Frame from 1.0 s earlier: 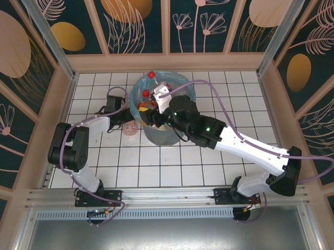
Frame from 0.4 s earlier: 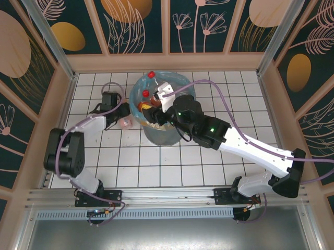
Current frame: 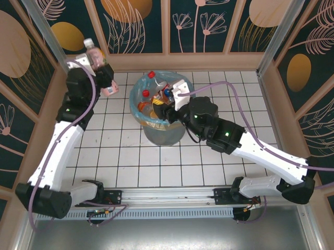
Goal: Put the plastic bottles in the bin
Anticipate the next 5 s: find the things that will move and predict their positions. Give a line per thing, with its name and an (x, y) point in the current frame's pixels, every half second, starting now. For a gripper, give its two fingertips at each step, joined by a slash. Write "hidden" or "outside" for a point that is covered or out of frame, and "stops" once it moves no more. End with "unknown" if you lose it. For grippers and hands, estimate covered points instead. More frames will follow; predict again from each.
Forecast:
pink plastic bottle with white cap: (101, 68) (147, 73) (165, 77) (165, 81) (166, 85) (172, 87) (179, 87) (176, 90) (174, 92) stops
robot's left gripper: (97, 69)/(107, 66) (145, 63)/(156, 66) (162, 71)/(172, 75) (160, 78)/(171, 82) (163, 78)/(173, 82) (166, 83)/(178, 85) (155, 82)/(171, 83) (142, 83)/(158, 83) (141, 85)/(157, 85) stops
robot's right gripper: (155, 100)/(170, 91) (165, 96)/(181, 89) (183, 92)/(199, 86) (181, 94)/(197, 89) (177, 95)/(193, 89) (179, 94)/(196, 88) (183, 82)/(198, 80) (177, 84)/(186, 83) (173, 92)/(180, 91) stops

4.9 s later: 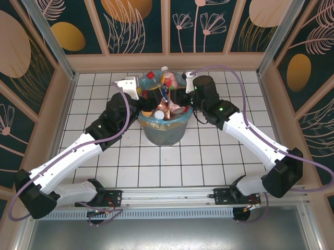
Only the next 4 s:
robot's left gripper: (141, 87)/(157, 87) (140, 87)/(157, 87) (133, 85)/(150, 84) (125, 84)/(144, 82) (114, 83)/(134, 80) (70, 106)/(88, 95) (77, 131)/(94, 122) (82, 120)/(102, 115) (87, 114)/(106, 110)
robot's right gripper: (172, 94)/(179, 92) (171, 97)/(182, 94) (171, 94)/(185, 91) (170, 87)/(185, 84) (176, 76)/(192, 74) (239, 79)/(256, 85) (231, 115)/(246, 119) stops

